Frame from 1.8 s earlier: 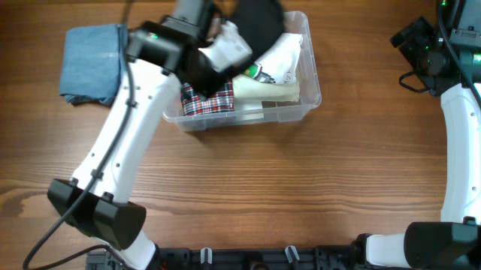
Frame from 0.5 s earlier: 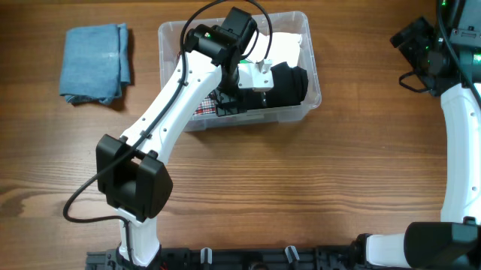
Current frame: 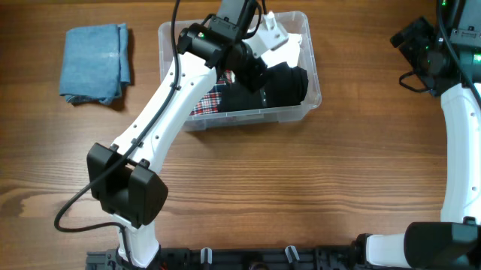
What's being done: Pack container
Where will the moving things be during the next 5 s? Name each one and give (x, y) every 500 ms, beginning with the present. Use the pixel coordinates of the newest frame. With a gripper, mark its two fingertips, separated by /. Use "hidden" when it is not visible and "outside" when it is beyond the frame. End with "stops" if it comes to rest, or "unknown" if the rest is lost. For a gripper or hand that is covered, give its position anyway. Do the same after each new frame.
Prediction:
folded blue denim cloth: (95, 64) (95, 64) (95, 64) (95, 64) (95, 64) (95, 64) (95, 64) (95, 64) (95, 64) (99, 58) (103, 51)
robot's left gripper: (249, 43)/(270, 76) (257, 70)/(268, 78) (266, 81)/(273, 86) (262, 79)/(289, 98) (197, 36)/(234, 48) (97, 48)/(136, 39) (102, 57)/(137, 50) (110, 68)/(142, 61) (100, 68)/(130, 63) (110, 71)/(110, 71) (100, 69)/(101, 69)

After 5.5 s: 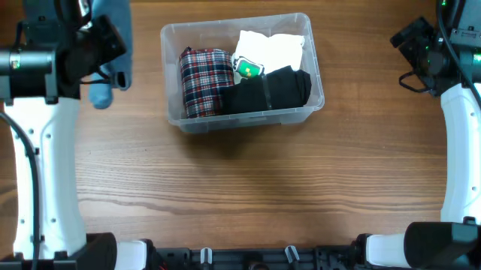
rolled black garment: (267, 92) (267, 92) (267, 92) (267, 92) (267, 92) (267, 92) (267, 92) (267, 92) (271, 91) (278, 89) (280, 89)
folded blue denim cloth: (107, 45) (149, 42) (192, 40) (223, 39) (213, 45) (209, 49) (212, 57) (218, 65) (223, 71) (226, 69) (228, 69)
clear plastic bin: (242, 72) (242, 72) (242, 72) (242, 72) (242, 72) (242, 72) (242, 72) (242, 72) (246, 71) (253, 70) (254, 70)
robot's left gripper: (103, 40)/(104, 40) (183, 36)/(184, 36) (192, 53)/(193, 52) (224, 47)/(225, 47) (209, 34)/(210, 35) (210, 30)/(226, 63) (194, 20)/(194, 20) (204, 61)/(204, 61) (227, 75)/(227, 75) (206, 53)/(210, 53) (194, 64)/(196, 64)

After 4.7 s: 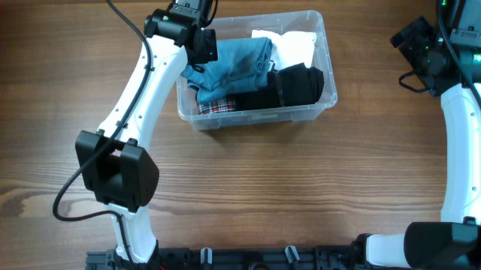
robot's left gripper: (196, 53)/(199, 52) (196, 72)/(197, 72) (194, 74)/(203, 74) (224, 47)/(245, 47) (253, 67)/(271, 71) (248, 68)/(268, 72) (217, 44)/(257, 52) (154, 60)/(210, 72) (54, 162)/(118, 163) (87, 123)/(133, 117) (109, 139)/(150, 136)

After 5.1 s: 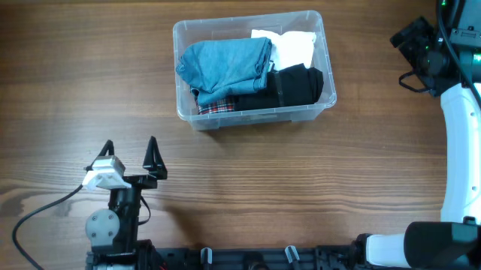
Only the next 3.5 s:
robot's right gripper: (404, 37)/(432, 71) (404, 37)/(432, 71) (404, 37)/(432, 71) (401, 38)/(432, 73) (373, 113)/(413, 118) (343, 136)/(384, 133) stops

